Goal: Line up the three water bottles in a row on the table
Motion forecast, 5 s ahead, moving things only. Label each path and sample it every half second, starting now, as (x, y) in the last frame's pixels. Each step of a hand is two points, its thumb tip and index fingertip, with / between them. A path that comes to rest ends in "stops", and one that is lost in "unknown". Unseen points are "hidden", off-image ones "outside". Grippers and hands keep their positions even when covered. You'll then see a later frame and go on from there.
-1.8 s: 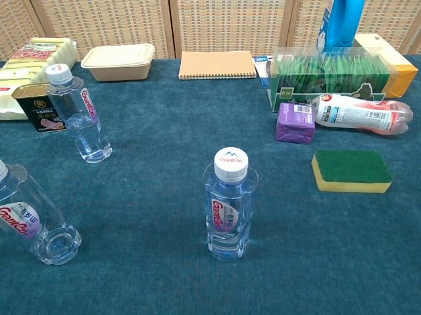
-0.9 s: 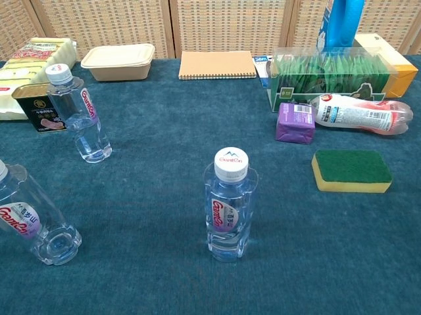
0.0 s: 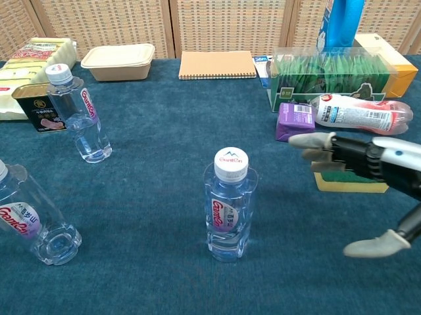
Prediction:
clear water bottle with white cap: (230, 206) (230, 206) (231, 211) (237, 205) (248, 130) (277, 107) (299, 119) (287, 132) stops
right robot hand: (344, 251)/(289, 140) (274, 246)/(239, 142) (232, 243)/(208, 164) (224, 231)/(212, 172) (232, 150)/(232, 101) (263, 123)/(262, 79) (286, 133)/(282, 90) (294, 142)/(280, 85) (336, 142)/(311, 62) outside outside

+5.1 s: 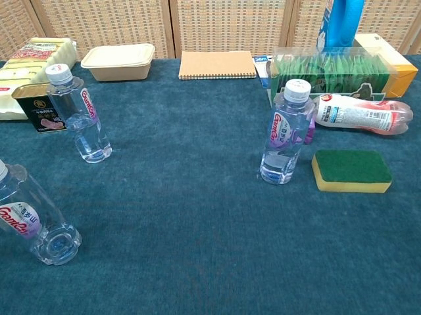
clear water bottle with white cap: (31, 213) (31, 213) (31, 212) (55, 167) (133, 104) (206, 116) (221, 125) (229, 131) (225, 130) stops
left robot hand: outside (0, 226)/(58, 149) (50, 224)/(72, 201) (83, 178)/(93, 165) (162, 114)/(162, 106) (232, 125)/(229, 110) (244, 135)/(248, 99) (250, 145)/(256, 88) (240, 146)/(244, 73) (218, 126)/(219, 45) (158, 78)/(159, 0)

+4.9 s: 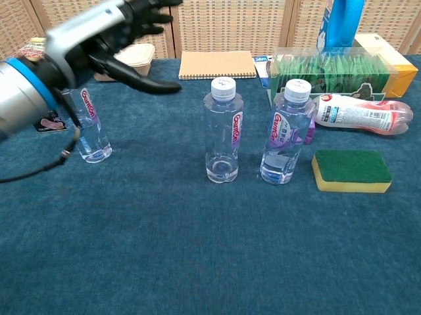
clear water bottle with white cap: (79, 114) (79, 114) (79, 114) (79, 114) (79, 114) (79, 112) (86, 109) (132, 117) (162, 121) (171, 127) (172, 128)
left robot hand: (182, 87)/(183, 0) (62, 42)/(62, 0) (32, 66)/(30, 20) (71, 110)/(69, 53) (94, 116)/(92, 69) (101, 109)/(101, 80) (110, 105)/(119, 111) (157, 115)/(166, 122) (188, 120)/(194, 127) (197, 127)/(202, 132) (197, 130)/(209, 106)

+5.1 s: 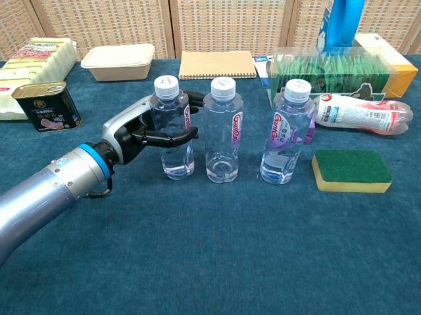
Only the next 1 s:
left robot hand: (197, 130)/(210, 99) (192, 138)/(190, 80) (125, 120)/(137, 45)

